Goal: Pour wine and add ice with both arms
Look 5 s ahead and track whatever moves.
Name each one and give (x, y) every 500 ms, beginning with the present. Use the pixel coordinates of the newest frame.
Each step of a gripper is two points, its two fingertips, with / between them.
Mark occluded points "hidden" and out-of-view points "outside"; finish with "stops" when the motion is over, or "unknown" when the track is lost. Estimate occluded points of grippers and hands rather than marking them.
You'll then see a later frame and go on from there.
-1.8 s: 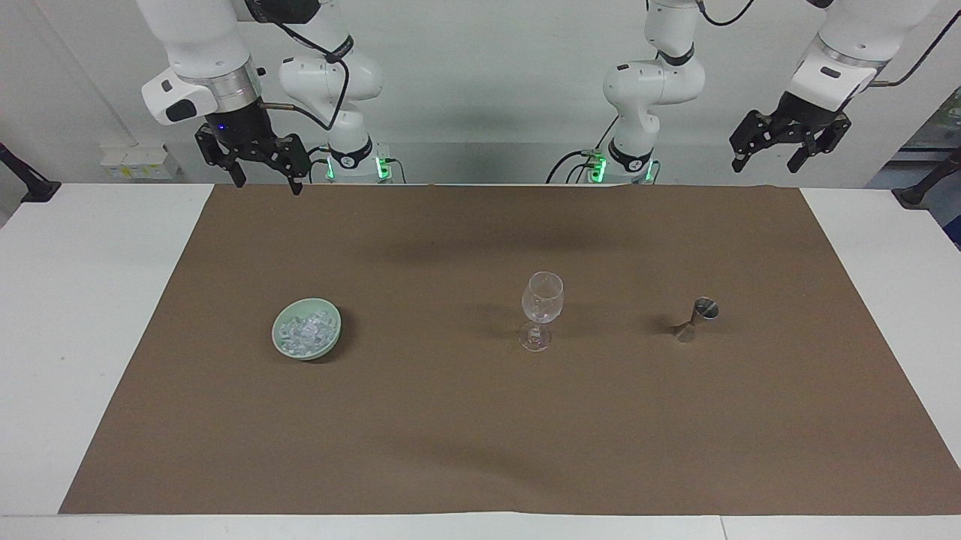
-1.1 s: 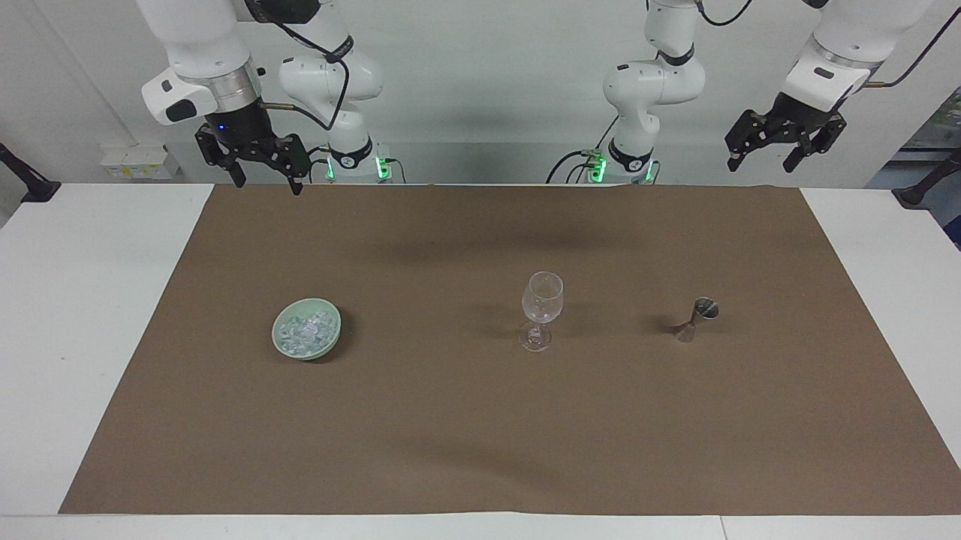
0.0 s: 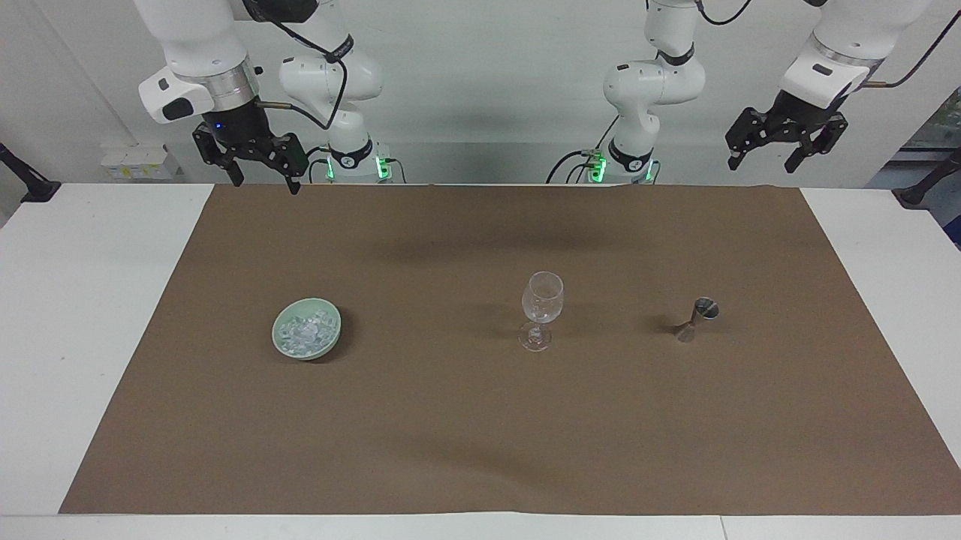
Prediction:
robot's left gripper: (735, 166)/(787, 168) (723, 191)/(767, 184) (730, 219)/(759, 201) (741, 239)/(755, 211) (761, 252)/(754, 217) (769, 278)/(752, 239) (759, 299)/(740, 259) (750, 320)/(730, 280) (737, 335)/(718, 297) (723, 335)/(705, 299) (713, 338)/(696, 303)

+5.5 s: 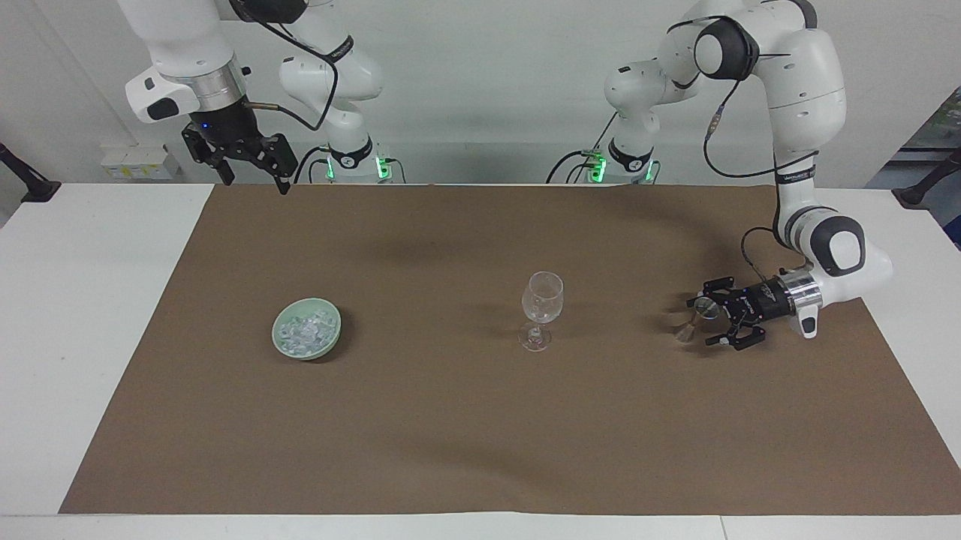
metal jigger: (697, 320) (697, 320) (697, 320) (697, 320) (696, 320) (695, 320) (703, 318) (714, 311) (713, 294) (703, 277) (670, 266)
robot's left gripper: (707, 342)/(689, 307) (705, 343)/(687, 308) (695, 339)/(682, 312) (696, 339)/(683, 313) (696, 335)/(687, 318) (692, 330)/(688, 322) (697, 329)/(692, 321) (713, 322)/(708, 313) (712, 305)/(707, 296) (700, 287)/(696, 277) (669, 275)/(665, 265)

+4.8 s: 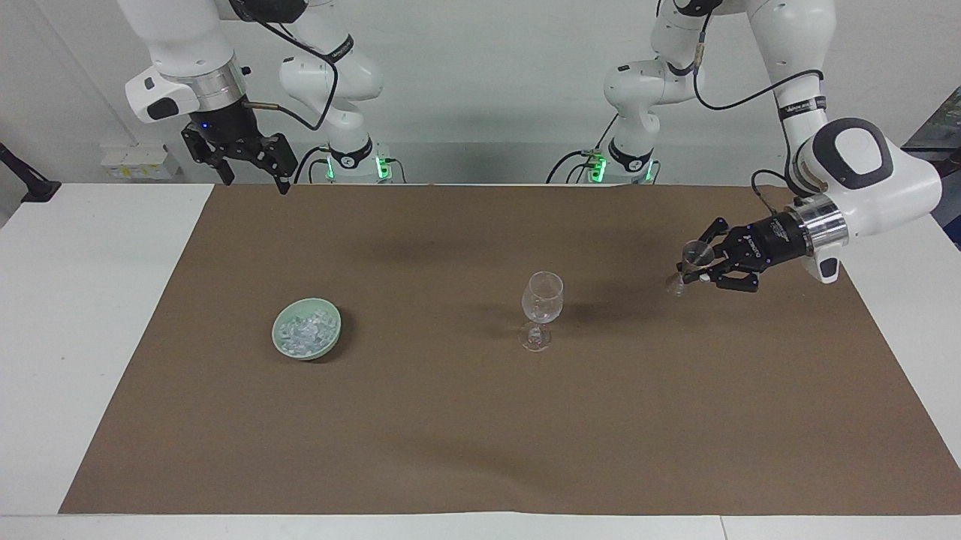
metal jigger: (688, 267) (641, 264) (608, 270) (592, 274) (582, 273) (575, 273) (581, 273) (582, 275) (580, 276) (584, 279) (585, 284)
robot's left gripper: (684, 279)/(679, 269) (640, 277)/(635, 267) (611, 284)/(607, 274) (593, 287)/(588, 278) (586, 285)/(582, 277) (577, 284)/(574, 276) (588, 285)/(584, 277) (587, 285)/(583, 277) (584, 285)/(581, 278) (589, 289)/(586, 281) (592, 296)/(588, 289)

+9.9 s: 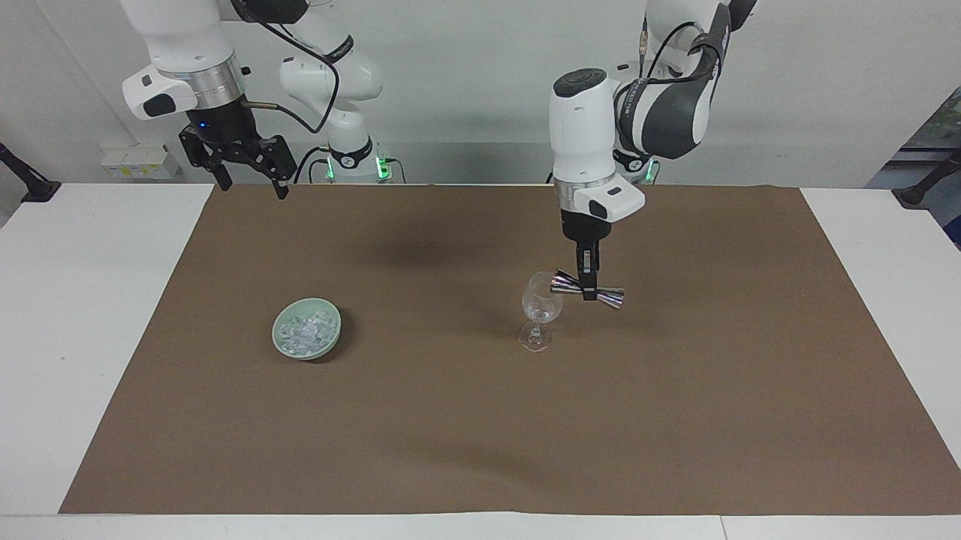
metal jigger: (587, 289) (589, 289) (590, 287) (588, 285) (586, 284) (582, 280) (586, 275) (629, 271) (678, 269) (712, 274) (721, 293)
robot's left gripper: (591, 299)/(591, 292) (593, 297)/(594, 291) (594, 295)/(595, 289) (591, 293)/(591, 287) (591, 293)/(592, 286) (579, 286)/(580, 279) (586, 287)/(586, 279) (630, 282)/(629, 274) (682, 280)/(678, 271) (709, 286)/(705, 276) (720, 307)/(714, 298)
robot's right gripper: (229, 187)/(282, 195) (229, 188)/(281, 196) (220, 190)/(272, 199) (219, 191)/(270, 200) (218, 203)/(270, 211) (228, 244)/(278, 253) (233, 251)/(282, 260) (245, 274)/(293, 280) (255, 293)/(301, 297) (261, 307)/(307, 307) (265, 320)/(311, 318)

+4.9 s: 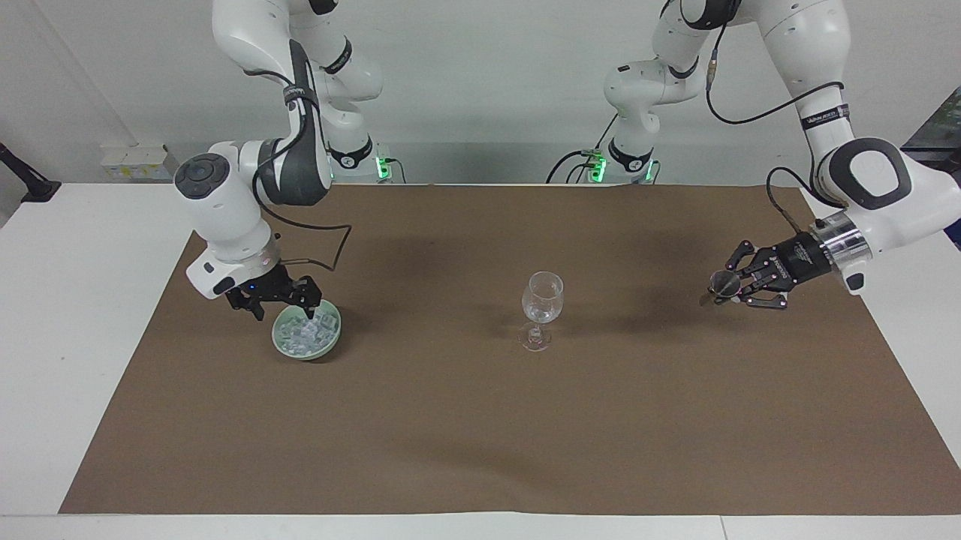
metal jigger: (718, 289) (730, 305) (709, 309) (703, 309) (707, 318) stops
robot's left gripper: (717, 302)/(712, 292) (726, 317)/(720, 308) (708, 320)/(702, 312) (701, 319)/(695, 311) (707, 329)/(701, 321) (705, 331)/(699, 323) (703, 333)/(697, 325) (707, 337)/(694, 321) (718, 343)/(692, 308) (731, 332)/(708, 298) (767, 316)/(748, 282)
robot's right gripper: (263, 317)/(310, 315) (273, 324)/(318, 322) (281, 329)/(322, 326) (287, 330)/(327, 327) (293, 330)/(333, 327) (293, 330)/(332, 327) (291, 331)/(330, 327) (299, 332)/(325, 329) (307, 332)/(318, 331) stops

